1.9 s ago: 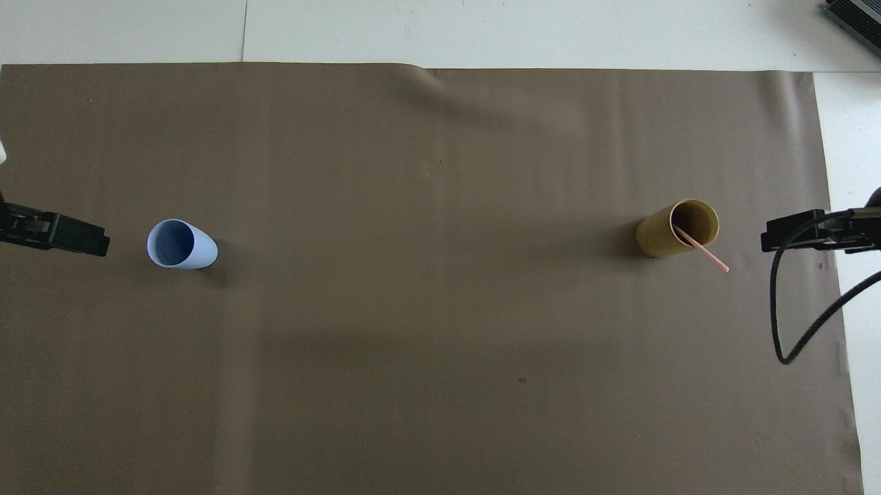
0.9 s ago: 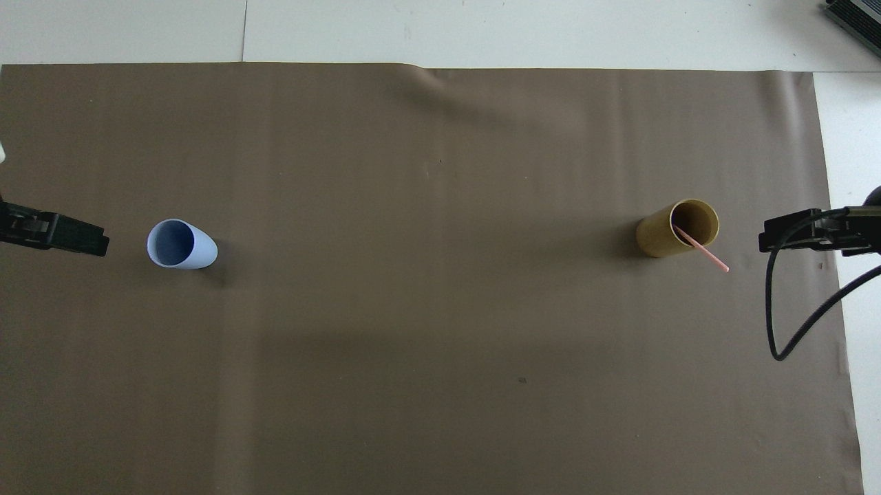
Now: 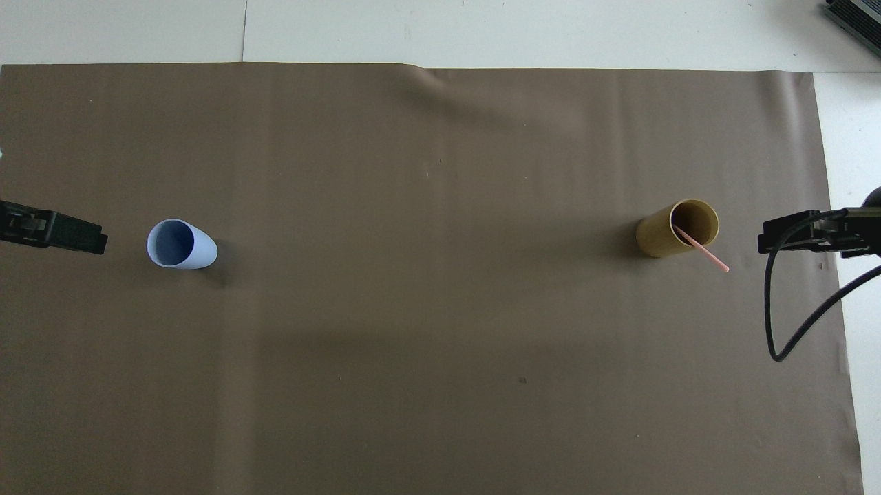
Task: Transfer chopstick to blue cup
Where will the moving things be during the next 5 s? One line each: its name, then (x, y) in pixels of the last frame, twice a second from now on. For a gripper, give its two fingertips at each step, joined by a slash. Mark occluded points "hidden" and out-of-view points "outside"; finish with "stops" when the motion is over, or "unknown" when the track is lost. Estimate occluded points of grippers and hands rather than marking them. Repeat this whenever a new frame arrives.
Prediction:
blue cup: (182, 245) (182, 245) (182, 245) (182, 245) (182, 245) (181, 243) (233, 242) (310, 249) (414, 278) (478, 298) (481, 299)
robot's left gripper: (96, 240)/(17, 229) (87, 216)/(11, 208) (125, 216)/(62, 212) (169, 242)/(115, 239) (178, 248)/(137, 246) (165, 247)/(163, 247) (194, 239)/(192, 239) (336, 262)/(334, 262) (426, 293)/(423, 293) (461, 299)/(458, 299) (475, 297)/(445, 299)

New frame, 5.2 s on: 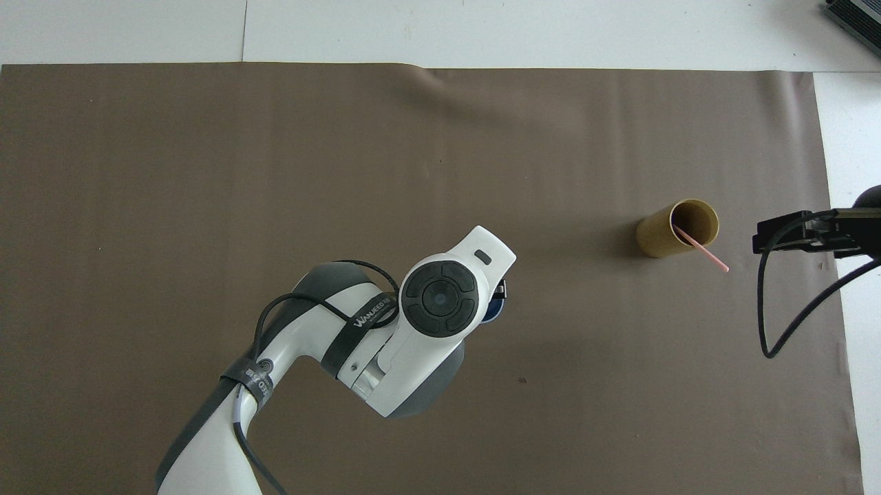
pink chopstick: (698, 246) (698, 246) (698, 246) (698, 246) (698, 246) (699, 246) (708, 248) (736, 251) (736, 265) (614, 284) (553, 295)
robot's left gripper: (482, 287)/(437, 291) (393, 264)/(334, 266) (258, 249)/(196, 246) (112, 225)/(39, 217) (65, 212)/outside (71, 226)/outside (65, 231)/outside stops
robot's right gripper: (835, 248)/(759, 244) (799, 233)/(729, 230) (725, 230)/(668, 233) (735, 246)/(679, 251) (723, 256)/(687, 259) (712, 260)/(700, 261) (709, 260)/(704, 260) (742, 263)/(737, 263) (787, 291)/(780, 291) (634, 301)/(627, 301) (503, 343)/(497, 342)

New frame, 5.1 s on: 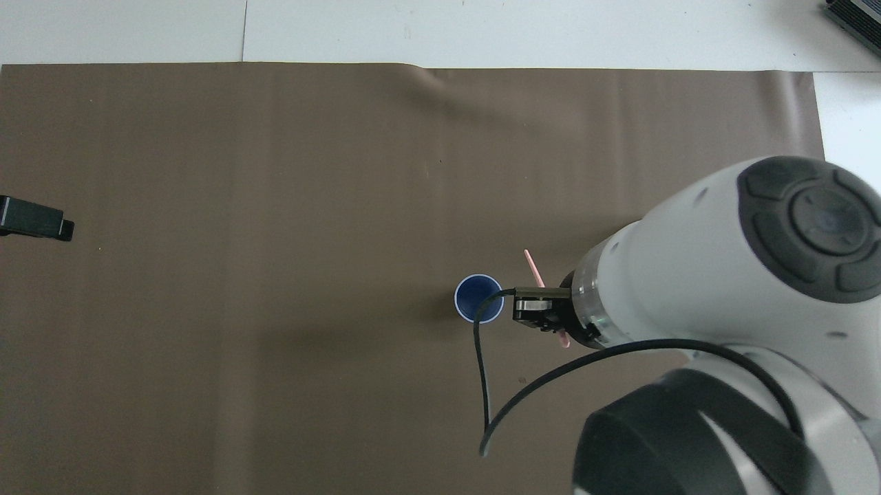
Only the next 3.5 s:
pink chopstick: (546, 297) (485, 334) (482, 327) stops
robot's right gripper: (494, 348)/(487, 347) (489, 357)/(483, 356) (489, 344)/(483, 343) (482, 335)/(470, 333) (509, 330)/(452, 316) (620, 246)/(553, 234) (727, 228)/(653, 213) (851, 235)/(768, 223)

